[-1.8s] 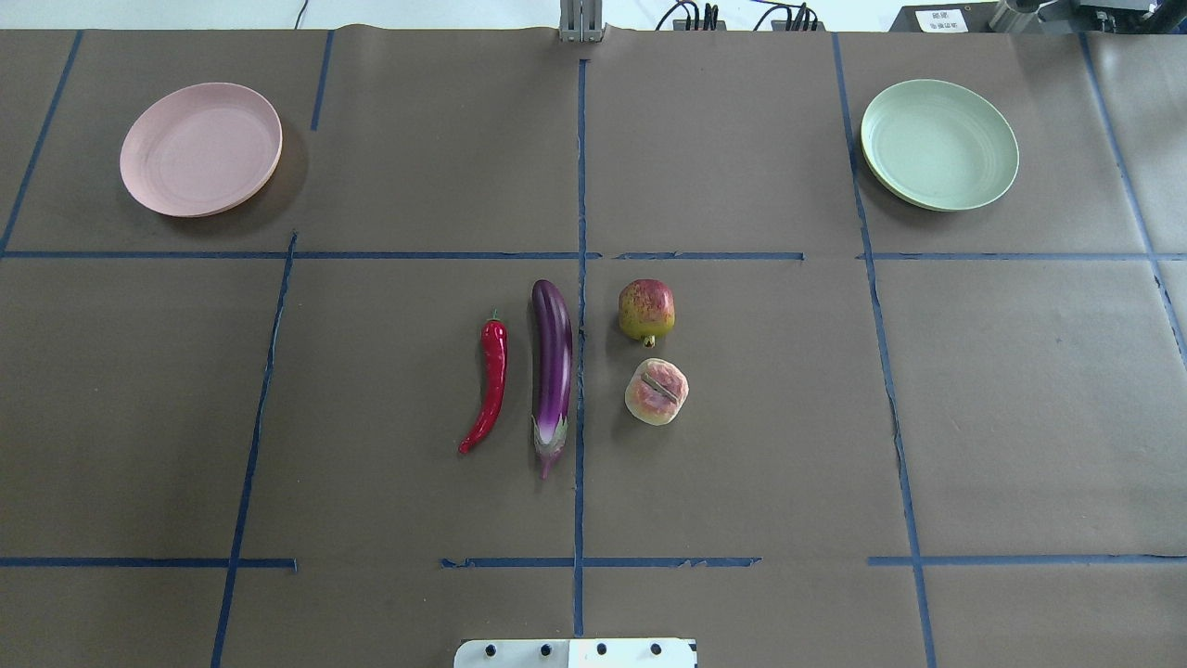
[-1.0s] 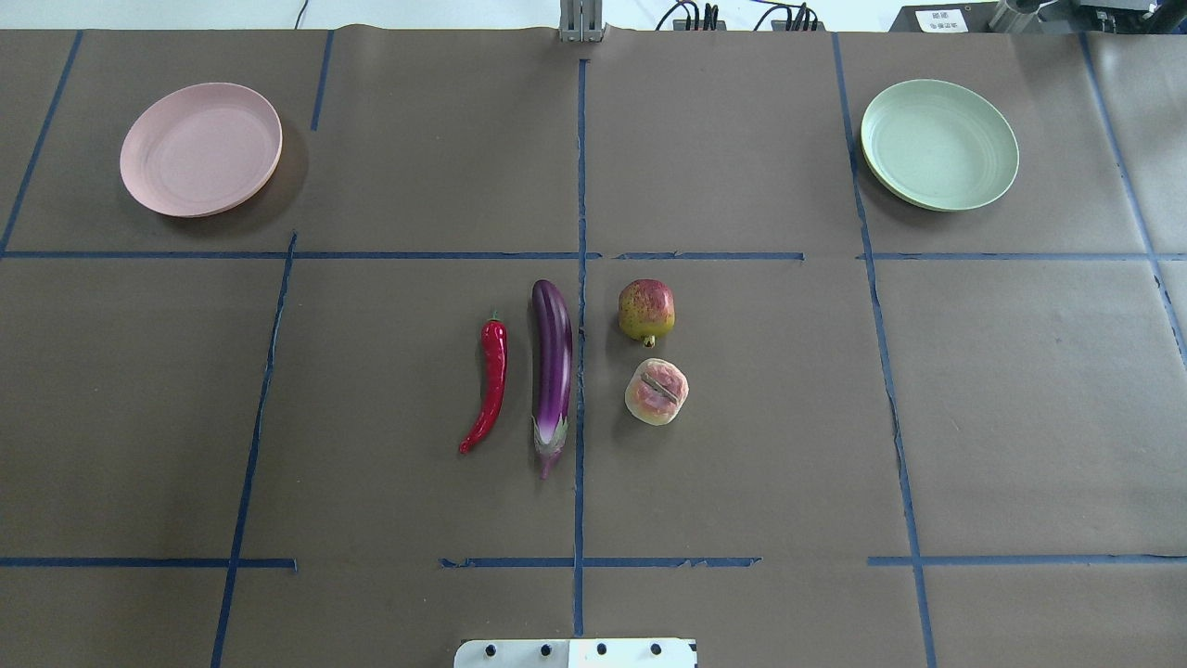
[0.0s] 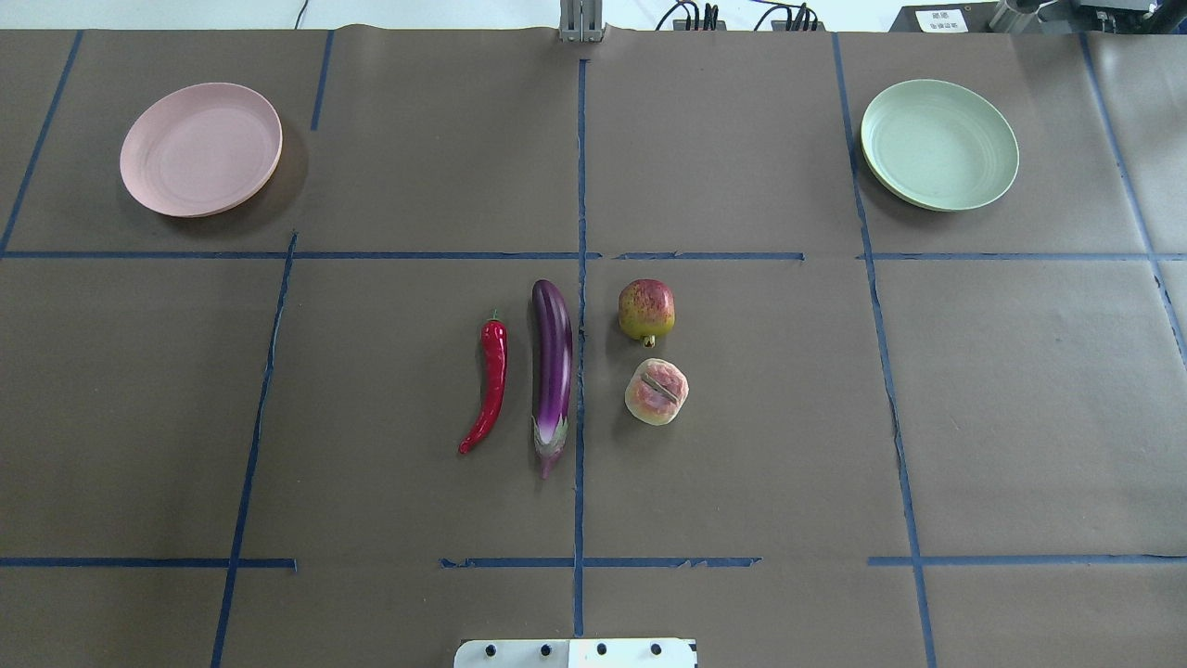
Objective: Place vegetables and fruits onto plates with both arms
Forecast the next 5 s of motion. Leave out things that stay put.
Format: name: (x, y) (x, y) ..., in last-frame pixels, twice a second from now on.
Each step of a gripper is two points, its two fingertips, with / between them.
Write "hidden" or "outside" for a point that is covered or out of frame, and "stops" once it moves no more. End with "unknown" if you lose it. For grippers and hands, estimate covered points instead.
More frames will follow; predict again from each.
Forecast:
pale pink peach: (657, 392) (657, 392) (657, 392) (657, 392) (657, 392) (657, 392) (657, 392) (656, 392) (651, 393) (707, 369) (789, 315)
robot's right gripper: outside outside (1147, 301)/outside (915, 256)/(983, 263) (704, 312)/(775, 336) (621, 366)/(693, 389) (627, 368)/(697, 391) (622, 363)/(688, 389) (629, 374)/(691, 397) (664, 351)/(714, 371) (814, 280)/(871, 289)

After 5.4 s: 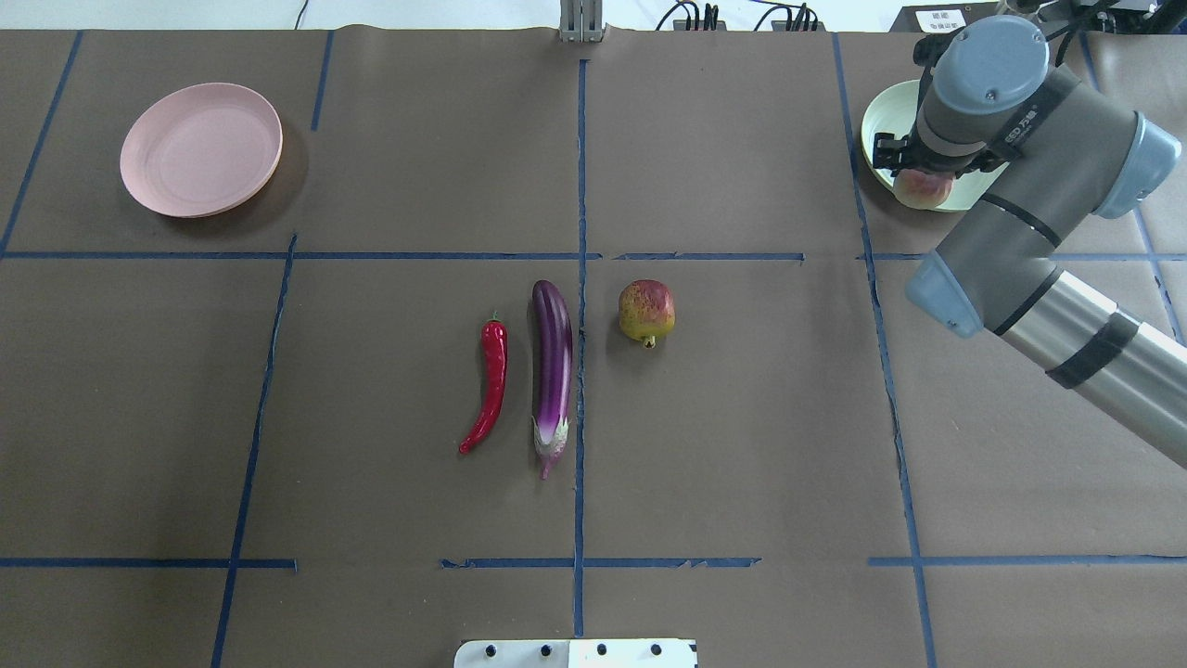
pale pink peach: (926, 178) (957, 156) (955, 154) (953, 152) (951, 150) (951, 150) (951, 150) (951, 150) (951, 150) hidden hidden
red-green pomegranate: (647, 310) (647, 310) (647, 310) (647, 310) (647, 310) (647, 310) (647, 310) (648, 307) (668, 288) (773, 216) (878, 145)
robot's right gripper: (896, 175)/(951, 176) (934, 147)/(986, 148) (893, 136)/(958, 139) (738, 202)/(801, 220) (625, 277)/(692, 296) (612, 316)/(683, 317) (618, 322)/(685, 316) (616, 315)/(678, 308) (637, 283)/(689, 279) (789, 168)/(843, 160) (882, 123)/(933, 116)

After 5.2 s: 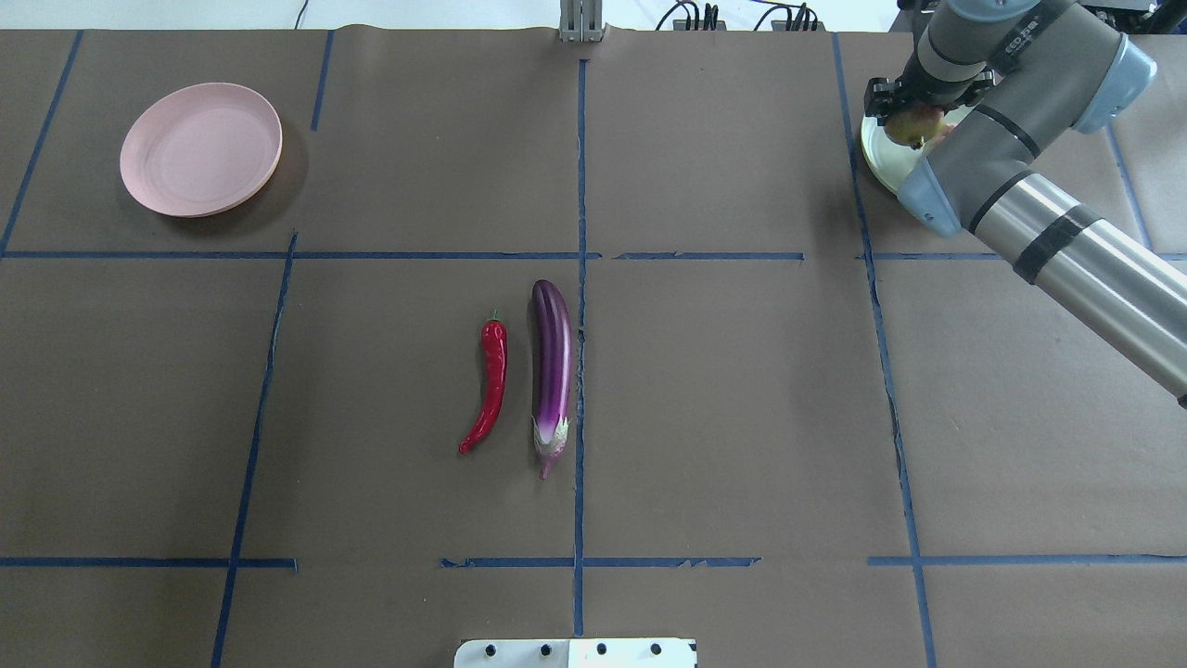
red-green pomegranate: (913, 121) (910, 125) (906, 132) (900, 139) stops
purple eggplant: (551, 375) (551, 375) (551, 375) (551, 375) (551, 375) (551, 375) (551, 375) (551, 375) (553, 369) (547, 330) (329, 170)
robot's left gripper: outside outside outside outside (204, 246)/(272, 242) (444, 295)/(514, 285) (538, 335)/(606, 325) (525, 343)/(588, 336) (536, 344)/(577, 340) (508, 254)/(536, 248) (302, 125)/(330, 122)
robot's right gripper: (883, 122)/(935, 116) (891, 130)/(946, 123) (913, 98)/(980, 91) (964, 105)/(1028, 109) (981, 157)/(1040, 164) (969, 172)/(1027, 178) (959, 181)/(1017, 186) (956, 185)/(1014, 189) (951, 190)/(1009, 194) (948, 193)/(1006, 198) (954, 199)/(1013, 203)

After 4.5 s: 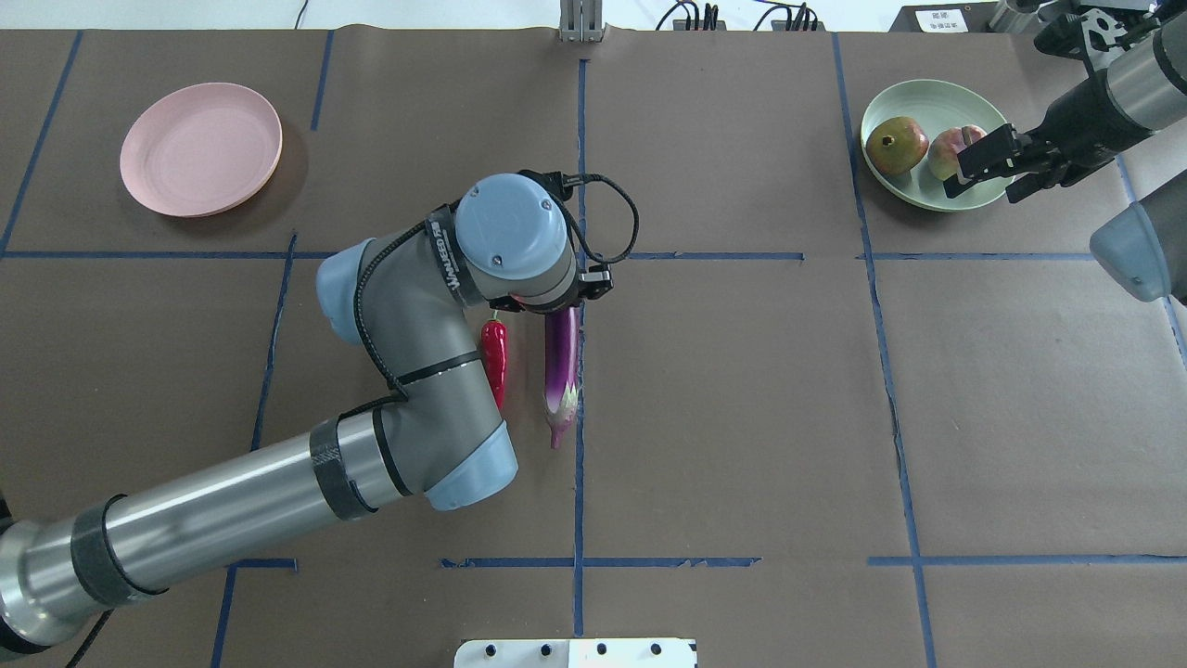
purple eggplant: (562, 341) (339, 173) (193, 122) hidden hidden hidden (200, 130) stops
red chili pepper: (490, 384) (490, 384) (490, 384) (490, 384) (490, 384) (490, 384) (490, 384) (485, 369) (469, 319) (302, 179) (209, 132)
robot's left gripper: (517, 263)/(545, 257) (315, 131)/(344, 128) (182, 97)/(207, 94) (158, 91)/(226, 84) (302, 158)/(365, 146) (429, 307)/(497, 303) (461, 359)/(526, 362) (478, 360)/(533, 364) (477, 303)/(496, 303) (285, 142)/(305, 141) (202, 105)/(220, 102)
robot's right gripper: (948, 193)/(1006, 197) (954, 199)/(1012, 203) (953, 202)/(1012, 206) (944, 207)/(1003, 209) (944, 199)/(1005, 201) (972, 213)/(1037, 217) (982, 218)/(1049, 222) (982, 219)/(1049, 223) (982, 218)/(1049, 222) (987, 222)/(1054, 226) (993, 228)/(1060, 232)

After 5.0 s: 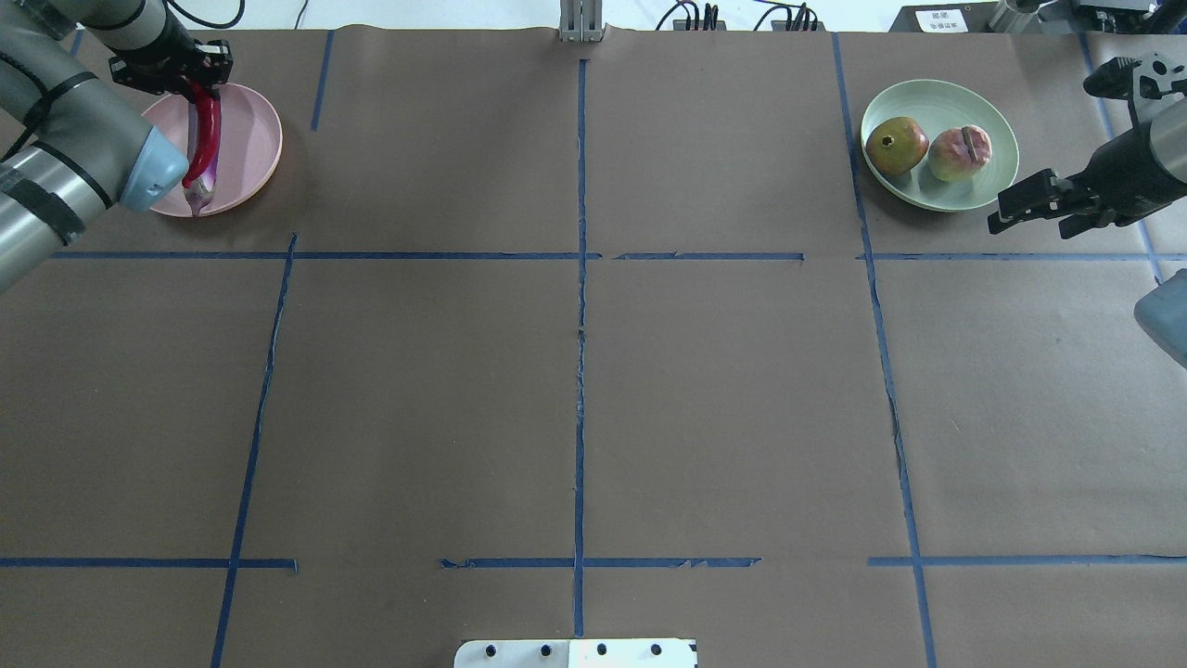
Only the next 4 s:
red chili pepper: (204, 130) (236, 150) stops
robot's left gripper: (204, 106)/(222, 102) (228, 131)/(248, 127) (131, 100)/(194, 95) outside outside outside outside outside outside
robot's right gripper: (993, 228)/(1060, 232) (994, 230)/(1060, 233) (1081, 214)/(1151, 211) outside outside outside outside outside outside

